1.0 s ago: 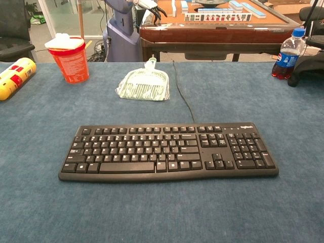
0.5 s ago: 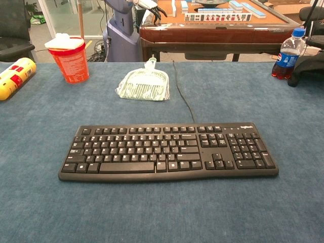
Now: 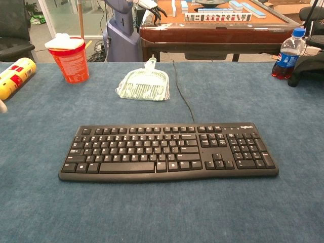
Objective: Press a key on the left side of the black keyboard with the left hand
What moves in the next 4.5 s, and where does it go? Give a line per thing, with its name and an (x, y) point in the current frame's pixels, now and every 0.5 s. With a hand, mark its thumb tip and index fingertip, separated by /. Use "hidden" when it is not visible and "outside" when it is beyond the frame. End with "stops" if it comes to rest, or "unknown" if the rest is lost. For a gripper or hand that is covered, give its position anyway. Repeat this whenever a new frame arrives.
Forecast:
robot hand: (0, 139)/(6, 110) (19, 155)/(49, 135) (45, 155)/(75, 138) (60, 156)/(88, 143) (63, 155)/(90, 144) (62, 155)/(88, 144) (61, 157)/(86, 146) (54, 152)/(80, 139) (29, 132)/(60, 114) outside

